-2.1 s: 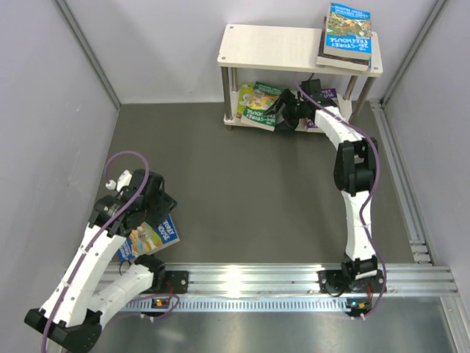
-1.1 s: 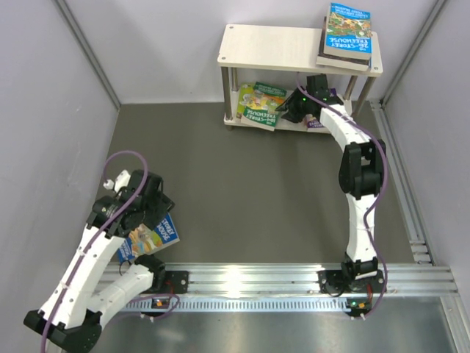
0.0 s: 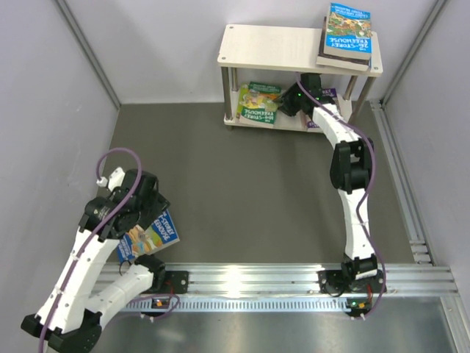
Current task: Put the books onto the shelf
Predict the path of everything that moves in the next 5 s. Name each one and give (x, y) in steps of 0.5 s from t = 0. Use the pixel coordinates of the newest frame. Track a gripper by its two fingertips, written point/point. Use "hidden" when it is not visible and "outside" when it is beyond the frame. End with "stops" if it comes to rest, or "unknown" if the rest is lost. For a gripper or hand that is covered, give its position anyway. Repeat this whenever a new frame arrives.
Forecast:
dark green paperback book: (260, 104) (257, 103) (254, 102) stops
dark blue paperback book: (147, 237) (147, 237) (147, 237) (147, 237) (147, 237) (147, 237) (147, 236) (154, 230) (185, 218) (217, 215) (232, 214)
robot's left gripper: (155, 215)/(166, 204) (154, 215)/(165, 203) (153, 218)/(164, 205) (153, 228)/(175, 209) (130, 231)/(145, 208) (135, 242)/(145, 217) (118, 253)/(117, 228) (119, 254)/(118, 229) (158, 225)/(165, 203) (199, 200)/(215, 184) (187, 209)/(205, 192)
robot's right gripper: (273, 103)/(277, 109) (263, 99)/(267, 106) (264, 108)/(274, 122) (254, 141)/(271, 152) (253, 174)/(270, 182) (252, 194)/(270, 199) (253, 209)/(273, 212) (255, 213)/(276, 215) (255, 211)/(276, 214) (254, 208)/(274, 212) (247, 193)/(267, 196)

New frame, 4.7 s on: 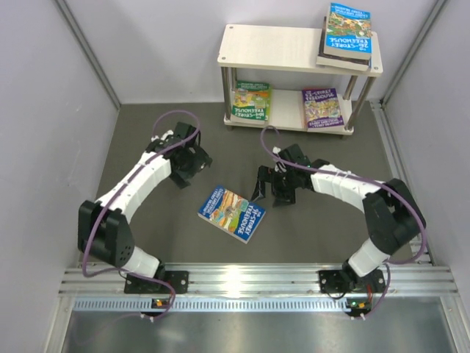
dark blue paperback book: (232, 214) (232, 214) (231, 215) (228, 220) (228, 221) (226, 222) (222, 224) (224, 223) (221, 200) (219, 173) (222, 165)
robot's left gripper: (189, 183)/(207, 166) (189, 239)/(208, 223) (205, 247)/(222, 230) (216, 247)/(228, 235) (219, 243)/(222, 240) (218, 243)/(221, 241) (202, 247)/(212, 242) (190, 227)/(212, 216) (202, 205)/(221, 190) (202, 188)/(213, 171) (208, 181)/(216, 165)
robot's right gripper: (252, 201)/(273, 205) (246, 195)/(265, 198) (233, 202)/(247, 208) (232, 201)/(238, 214) (231, 208)/(235, 221) (231, 222)/(233, 225) (226, 228)/(230, 228) (232, 225)/(235, 226) (225, 207)/(229, 208) (231, 170)/(232, 174) (235, 164)/(234, 169)

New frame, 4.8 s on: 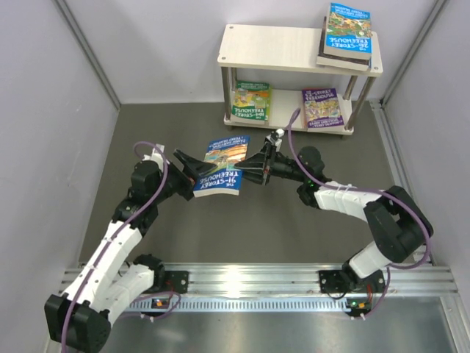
dark blue paperback book: (222, 166) (222, 161) (219, 166) (212, 162) (224, 153) (244, 130) (248, 111) (249, 101) (253, 95) (256, 99) (258, 100)
robot's left gripper: (207, 182)/(215, 166) (210, 165)/(212, 161) (207, 169)/(210, 164) (199, 166)/(202, 162) (200, 163)/(204, 159) (188, 173)/(201, 162) (185, 173)/(198, 163) (179, 177)/(192, 167) (165, 185)/(178, 174) (167, 187)/(179, 176) (170, 187)/(181, 177)
robot's right gripper: (234, 166)/(234, 170) (236, 164)/(235, 168) (228, 165)/(228, 178) (218, 167)/(219, 177) (221, 167)/(223, 171) (255, 127)/(257, 131) (256, 117)/(258, 121) (254, 101)/(254, 105) (257, 99)/(259, 106) (255, 97)/(262, 113) (258, 109)/(270, 125)

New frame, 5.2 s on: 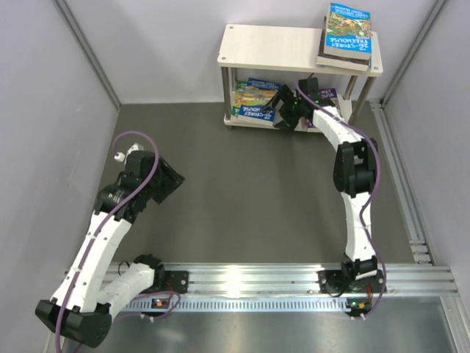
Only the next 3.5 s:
robot's left gripper: (172, 189)/(183, 178) (170, 189)/(181, 178) (168, 192)/(180, 181) (162, 199)/(174, 188) (159, 200)/(173, 189) (165, 195)/(188, 181) (159, 158)/(184, 146) (149, 178)/(174, 174)
robot's right gripper: (260, 111)/(273, 126) (269, 111)/(281, 124) (284, 111)/(285, 113) (271, 102)/(279, 112) (264, 106)/(278, 121) (259, 137)/(277, 149) (280, 146)/(303, 146) (320, 161)/(343, 163)

